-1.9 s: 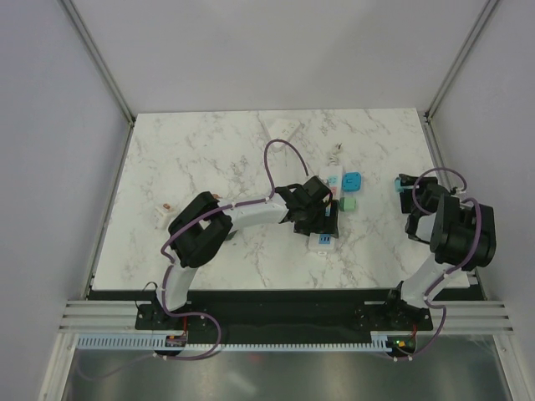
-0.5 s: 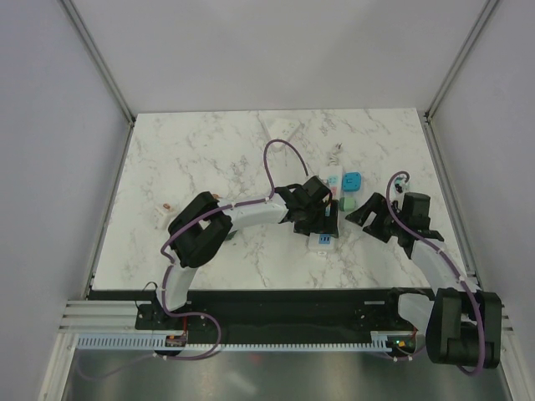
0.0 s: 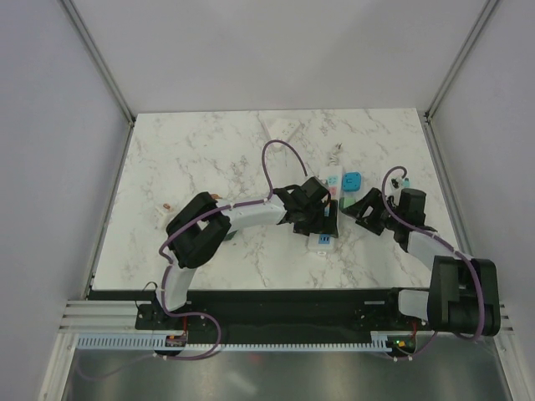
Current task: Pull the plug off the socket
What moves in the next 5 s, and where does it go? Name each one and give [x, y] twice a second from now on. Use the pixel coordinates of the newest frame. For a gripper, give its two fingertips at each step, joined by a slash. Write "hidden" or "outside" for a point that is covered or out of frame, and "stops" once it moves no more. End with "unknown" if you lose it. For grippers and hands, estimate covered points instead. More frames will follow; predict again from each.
green plug: [348, 204] [347, 204] [350, 204] [365, 203] [390, 211] [402, 216] [404, 209] [403, 207] [404, 210] hidden hidden
robot's right gripper: [344, 210]/[356, 220] [343, 202]/[352, 210] [347, 203]/[350, 206] [360, 201]/[363, 205] [395, 210]/[396, 215] [404, 216]/[405, 222] [407, 206]/[407, 211] [406, 196]/[406, 211] [408, 199]/[411, 219] [384, 183]/[398, 201] [349, 186]/[362, 198]

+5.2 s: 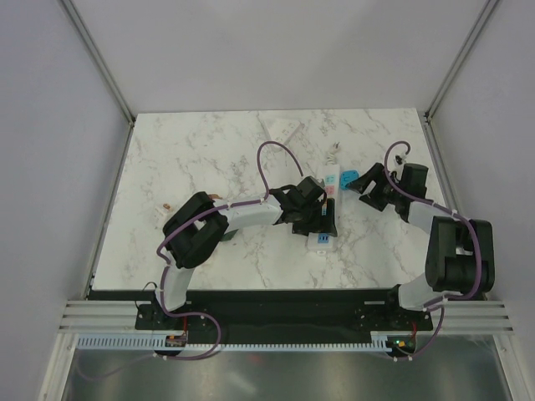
blue square plug: [349, 180] [349, 180] [350, 180] [350, 180] [352, 180] [353, 180] [353, 180] [362, 177] [385, 186] [418, 210] [419, 241]
robot's right gripper: [347, 186]/[360, 197] [346, 180]/[355, 190] [344, 178]/[349, 184] [345, 178]/[347, 180] [349, 178]/[351, 181] [349, 178]/[351, 180] [349, 178]/[351, 180] [359, 175]/[361, 177] [378, 178]/[380, 181] [424, 204]/[425, 209] [421, 240]/[422, 244]

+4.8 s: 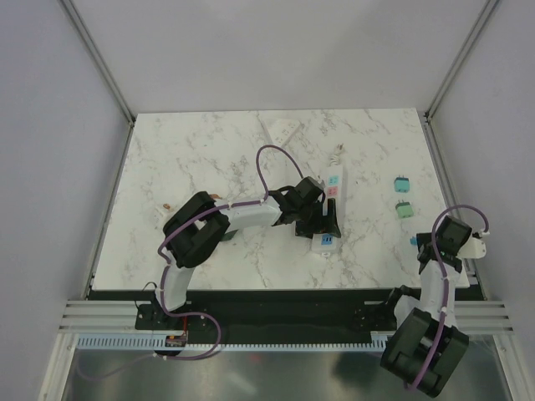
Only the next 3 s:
robot's left gripper: [316, 238]/[339, 237] [318, 239]/[340, 237] [318, 239]/[340, 237] [318, 239]/[340, 237] [319, 239]/[341, 237] [319, 239]/[344, 238] [289, 246]/[315, 246]
robot's right gripper: [422, 237]/[423, 241] [417, 237]/[418, 241] [420, 225]/[424, 252] [434, 209]/[445, 237] [389, 187]/[409, 207] [371, 188]/[394, 203] [337, 193]/[362, 200]

